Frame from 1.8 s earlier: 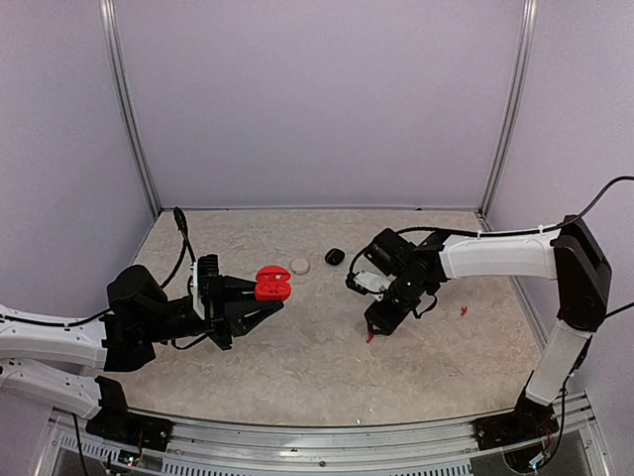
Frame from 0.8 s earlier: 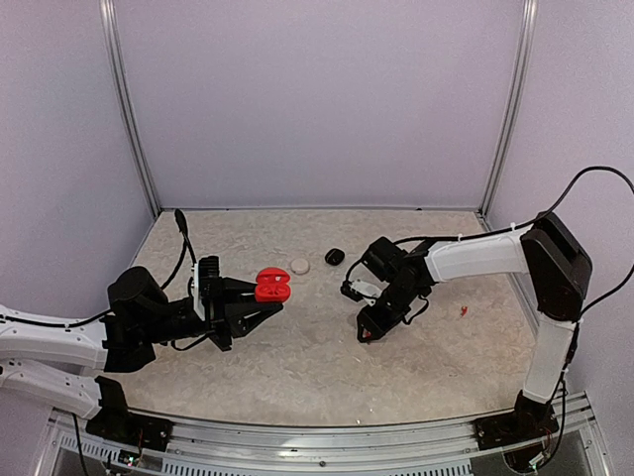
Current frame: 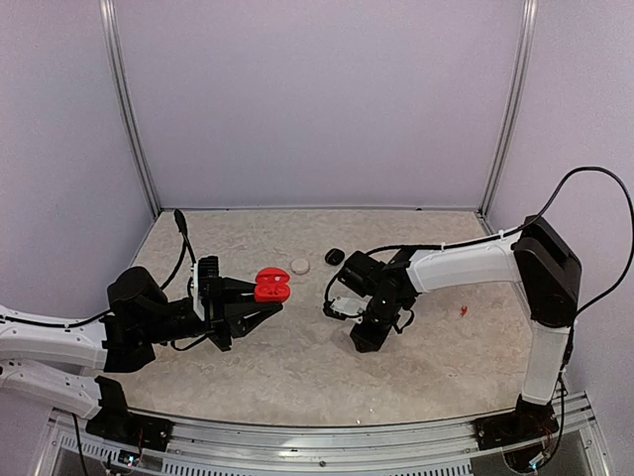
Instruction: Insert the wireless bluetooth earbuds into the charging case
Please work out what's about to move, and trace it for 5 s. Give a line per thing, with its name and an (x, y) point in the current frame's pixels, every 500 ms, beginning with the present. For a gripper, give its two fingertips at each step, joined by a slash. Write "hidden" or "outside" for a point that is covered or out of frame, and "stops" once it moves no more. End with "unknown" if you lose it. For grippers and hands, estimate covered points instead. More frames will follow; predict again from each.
red charging case: (272, 286) (272, 285) (269, 278) (261, 268) (259, 260) (258, 247) (256, 238) stops
red earbud: hidden hidden hidden hidden (299, 234) (268, 232) (262, 225) (257, 227) (254, 225) stops
robot's left gripper: (277, 291)/(279, 302) (278, 291)/(280, 303) (274, 282)/(277, 293) (267, 271)/(271, 283) (268, 265)/(272, 277) (267, 251)/(272, 261) (264, 242)/(270, 250) stops
robot's right gripper: (360, 349)/(366, 340) (363, 347)/(366, 342) (349, 311)/(352, 307) (332, 243)/(334, 238) (289, 243)/(290, 236) (265, 225)/(268, 218) (260, 227)/(263, 221) (254, 235)/(258, 231) (252, 222)/(256, 217) (249, 229)/(253, 224) (250, 228)/(254, 223)

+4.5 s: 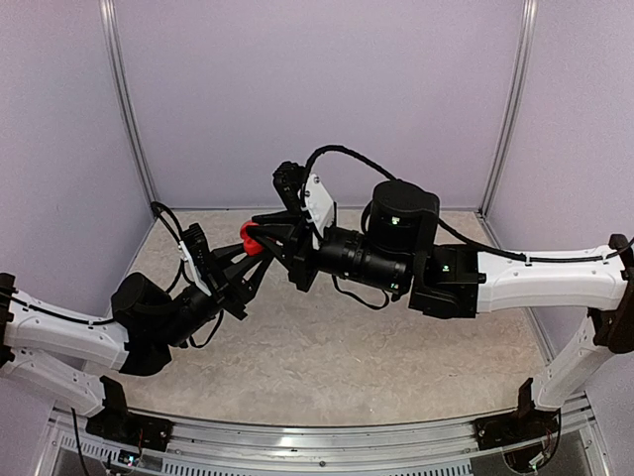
red charging case: (255, 238) (255, 238) (253, 235) (252, 233) (255, 238) (270, 261) (276, 268) (282, 276) (288, 280) (291, 280) (295, 279)
red earbud: (252, 226) (252, 225) (253, 230) (253, 236) (251, 243) (263, 266) (269, 273) (275, 281) (280, 285) (283, 285) (286, 283)
robot's left gripper: (265, 241)/(272, 249) (265, 241)/(271, 249) (261, 238)/(268, 246) (260, 236)/(266, 243) (262, 242)/(267, 251) (279, 269)/(280, 280) (290, 287)/(289, 298) (291, 286)/(291, 298) (297, 291)/(296, 303) (299, 290)/(299, 302) (303, 288)/(303, 300)
robot's right gripper: (249, 229)/(253, 224) (250, 228)/(254, 223) (250, 235)/(253, 230) (249, 242)/(260, 227) (266, 256)/(290, 206) (291, 268)/(309, 205) (292, 299)/(300, 237) (288, 302)/(295, 242) (287, 298)/(295, 239) (282, 295)/(292, 239) (280, 291)/(290, 237)

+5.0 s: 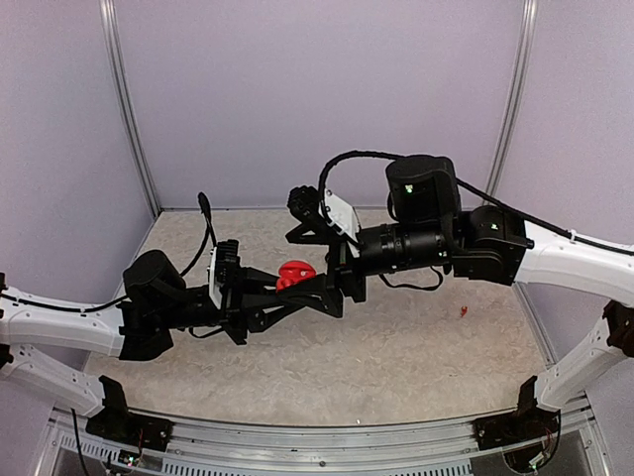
red charging case: (295, 279) (300, 284) (298, 281) (285, 264) (281, 262) (278, 261) (276, 262) (272, 262) (268, 260) (261, 255) (258, 254)
red earbud: (286, 283) hidden (289, 285) (278, 266) (274, 265) (271, 263) (269, 264) (265, 264) (261, 262) (254, 257) (251, 257)
robot's left gripper: (303, 288)/(303, 301) (307, 294)/(308, 306) (307, 291)/(307, 302) (286, 274)/(289, 283) (282, 265)/(285, 274) (283, 267)/(286, 275) (281, 268)/(284, 276) (277, 267)/(280, 275) (276, 268)/(278, 275) (268, 262)/(271, 270) (264, 262)/(267, 270)
robot's right gripper: (280, 292)/(290, 237) (280, 292)/(290, 241) (287, 302)/(291, 249) (339, 243)/(354, 213) (422, 270)/(450, 274) (454, 293)/(476, 300) (457, 310)/(474, 314) (460, 309)/(469, 311) (435, 309)/(439, 309) (366, 345)/(369, 343) (358, 369)/(364, 358)

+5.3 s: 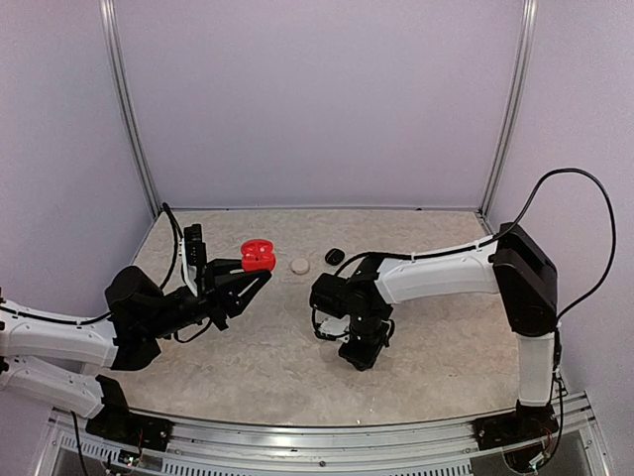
red charging case: (258, 256) (258, 256) (255, 254) (250, 248) (253, 239) (265, 241) (267, 243) (270, 244) stops
red earbud: (251, 258) (251, 258) (248, 256) (243, 251) (247, 241) (258, 243) (261, 245) (263, 246) stops
red earbud: hidden hidden hidden hidden (332, 203) (294, 214) (286, 222) (279, 230) (278, 235) (280, 236) (281, 240)
robot's left gripper: (265, 263)/(267, 271) (265, 263)/(267, 271) (264, 263)/(267, 271) (256, 256)/(259, 263) (261, 247)/(263, 253) (273, 250)/(275, 257) (280, 253)/(282, 261) stops
robot's right gripper: (360, 368)/(366, 357) (362, 365)/(367, 355) (360, 360)/(362, 355) (343, 283)/(346, 279) (328, 205)/(332, 200) (287, 220)/(290, 213) (273, 234)/(276, 228) (270, 238)/(273, 232) (274, 240)/(277, 234) (278, 238)/(281, 232) (276, 245)/(279, 239)

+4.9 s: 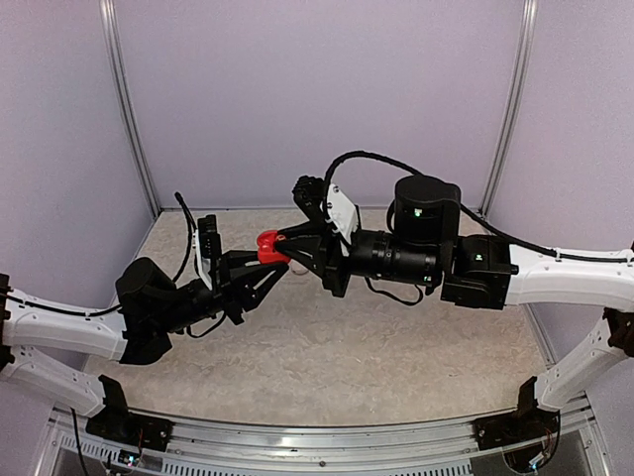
red charging case: (273, 247) (273, 247) (273, 247) (273, 247) (273, 247) (273, 247) (274, 251) (275, 259) (275, 264) (277, 268) (288, 260)
red earbud: (266, 249) (266, 249) (266, 249) (266, 249) (266, 249) (266, 249) (266, 253) (267, 261) (267, 266) hidden hidden
red earbud: (280, 239) (282, 245) (282, 247) (282, 247) (281, 247) (281, 248) (282, 252) (283, 261) (283, 265) hidden hidden
robot's left gripper: (282, 255)/(285, 263) (282, 255)/(285, 263) (282, 255)/(285, 263) (282, 255)/(285, 263) (282, 255)/(285, 263) (282, 255)/(285, 263) (283, 259)/(285, 268) (284, 270)/(285, 280) stops
robot's right gripper: (276, 244)/(279, 239) (275, 257)/(284, 239) (283, 254)/(297, 229) (286, 250)/(299, 226) (287, 247)/(300, 227) (290, 245)/(301, 228) (290, 256)/(305, 222) (292, 271)/(300, 234) (284, 275)/(288, 251) (285, 279)/(286, 259) (290, 275)/(291, 256)

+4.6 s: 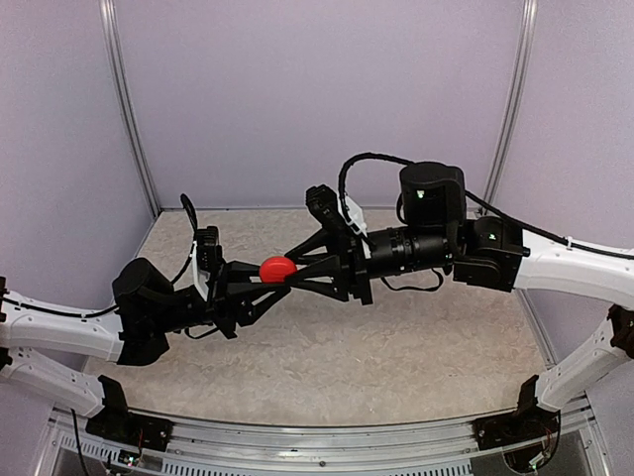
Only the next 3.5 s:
red charging case: (277, 270) (292, 257) (307, 244) (323, 237) (346, 251) (358, 260) stops
robot's left gripper: (286, 274)/(287, 284) (288, 272)/(288, 283) (289, 272)/(289, 283) (268, 246)/(282, 286) (235, 231)/(260, 242) (228, 234)/(255, 235) (230, 237)/(259, 232) (215, 227)/(249, 216)
robot's right gripper: (286, 281)/(287, 260) (289, 275)/(291, 257) (291, 271)/(291, 262) (339, 229)/(340, 224) (367, 252)/(370, 252) (364, 256)/(367, 257) (362, 260)/(372, 262) (368, 239)/(390, 239)

